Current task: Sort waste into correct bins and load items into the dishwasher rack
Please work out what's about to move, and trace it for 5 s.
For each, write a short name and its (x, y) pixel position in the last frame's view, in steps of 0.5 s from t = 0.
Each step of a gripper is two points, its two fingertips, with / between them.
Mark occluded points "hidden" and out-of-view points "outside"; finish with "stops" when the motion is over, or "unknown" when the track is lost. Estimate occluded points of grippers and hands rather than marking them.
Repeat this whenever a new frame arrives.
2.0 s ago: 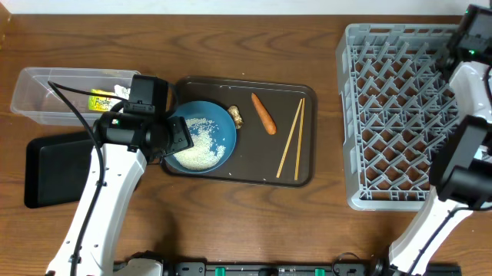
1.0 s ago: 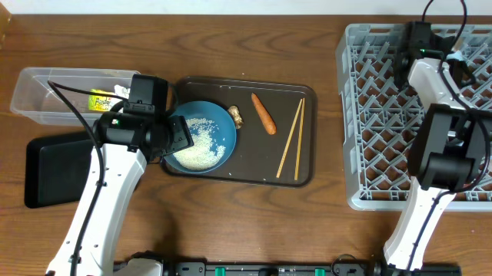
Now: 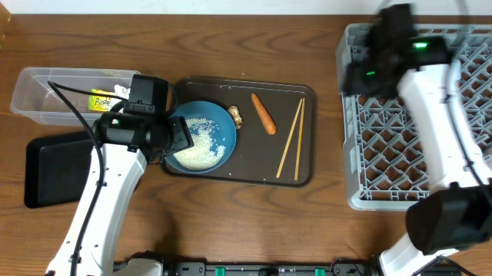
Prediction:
wooden chopstick: (289, 138) (289, 138) (289, 138) (288, 138) (286, 138) (305, 112) hidden hidden hidden hidden hidden
robot's right gripper: (336, 91)/(362, 93) (276, 142)/(293, 142) (281, 157)/(297, 160) (282, 160)/(289, 161) (285, 161)/(285, 161) (302, 141)/(302, 141) (370, 133)/(370, 133) (367, 148)/(368, 148) (361, 138)/(369, 138) (306, 125)/(318, 124) (292, 155)/(303, 155)

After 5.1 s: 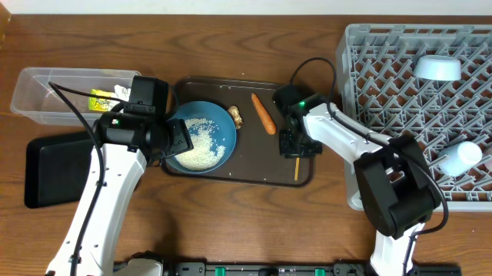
wooden chopstick: (300, 139) (298, 141) (347, 100) (353, 118) (359, 137) hidden hidden hidden hidden hidden hidden
robot's left gripper: (159, 150)/(185, 140) (159, 150)/(185, 140) (159, 150)/(185, 140) (159, 150)/(185, 140) (159, 150)/(185, 140) (159, 150)/(185, 141) (159, 150)/(185, 141) (164, 139)/(192, 130) (208, 140)/(235, 140) (222, 148)/(247, 151) (227, 150)/(232, 151)
robot's right gripper: (294, 155)/(301, 155) (301, 157)/(301, 157) (349, 120)/(349, 120) (364, 147)/(364, 147) (364, 152)/(370, 152) (363, 140)/(370, 140) (305, 96)/(316, 94) (302, 110)/(315, 107) (332, 131)/(347, 129) (371, 139)/(387, 141) (373, 140)/(389, 142)

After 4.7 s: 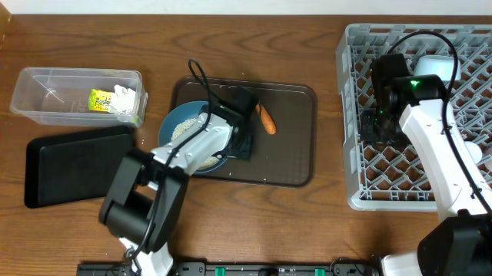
deep blue plate: (195, 137) (190, 138) (184, 139) (174, 140) (146, 139) (120, 139) (107, 143) (100, 145) (102, 143) (103, 140) (116, 136)
white rice: (194, 146) (190, 147) (185, 148) (176, 149) (151, 153) (127, 157) (112, 161) (103, 165) (104, 168) (105, 171) (106, 172)
robot's left gripper: (223, 151)/(243, 154) (225, 150)/(226, 150) (221, 150)/(222, 151) (216, 145)/(217, 145) (186, 133)/(187, 133) (154, 121)/(155, 121) (127, 119)/(127, 119) (101, 120)/(101, 120) (94, 119)/(94, 119) (93, 116)/(93, 116) (105, 116)/(105, 116)

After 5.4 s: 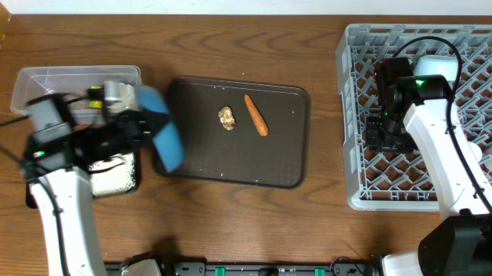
deep blue plate: (158, 129) (208, 138) (254, 146) (259, 147) (254, 147) (253, 147) (262, 130) (338, 93) (467, 53) (438, 62) (417, 61)
robot's left gripper: (167, 117)/(167, 117) (261, 137)/(262, 137) (280, 152)/(290, 155) (220, 136)/(238, 136) (150, 153)/(172, 141) (146, 155)/(168, 142) stops
robot's right gripper: (378, 149)/(395, 150) (375, 150)/(391, 152) (374, 150)/(391, 151) (361, 136)/(379, 138) (295, 112)/(314, 108) (280, 136)/(296, 133) (287, 137)/(287, 137) (387, 73)/(387, 73) outside (462, 90)/(462, 90) (429, 95)/(438, 97)

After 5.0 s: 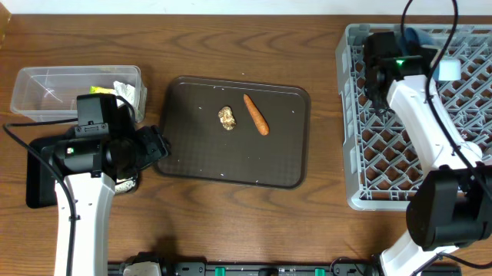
deep blue plate: (416, 61) (407, 69) (409, 72) stops
brown mushroom scrap: (227, 118) (227, 118) (227, 118) (227, 118) (227, 118) (227, 118) (227, 122) (229, 130) (231, 139) (232, 137) (234, 136)
orange carrot: (256, 115) (256, 115) (256, 115) (256, 115) (252, 115) (249, 116) (248, 120) (250, 129) (252, 139) (254, 138) (256, 137)
dark brown serving tray: (234, 132) (234, 132) (234, 132) (234, 132) (234, 132) (234, 132) (234, 136) (235, 145) (235, 154) (238, 152) (240, 151)
robot's right gripper: (425, 95)/(435, 97) (394, 101)/(430, 109) (341, 98)/(381, 101) (269, 104)/(300, 96) (243, 116)/(267, 106) (252, 129)/(262, 124) (263, 159)/(277, 155) (262, 191)/(277, 186) (280, 211)/(294, 207) (287, 199)/(303, 197) (295, 186)/(311, 183)

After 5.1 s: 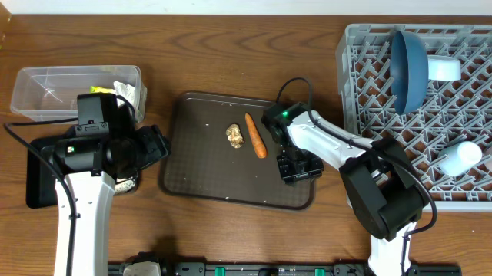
brown mushroom scrap: (234, 136) (237, 134) (237, 134) hidden hidden hidden hidden hidden (114, 178) stops
robot's left gripper: (146, 156)/(169, 143) (152, 144)/(176, 132) (206, 126)/(229, 122) (226, 137)/(249, 137) (230, 140)/(245, 140) (217, 141)/(224, 141) (138, 133)/(147, 130) (91, 164)/(99, 156) (97, 163)/(107, 150) (180, 129)/(197, 121) (251, 131)/(269, 128)
robot's right gripper: (297, 184)/(313, 181) (296, 166)/(314, 163) (332, 131)/(369, 131) (372, 135)/(411, 141) stops

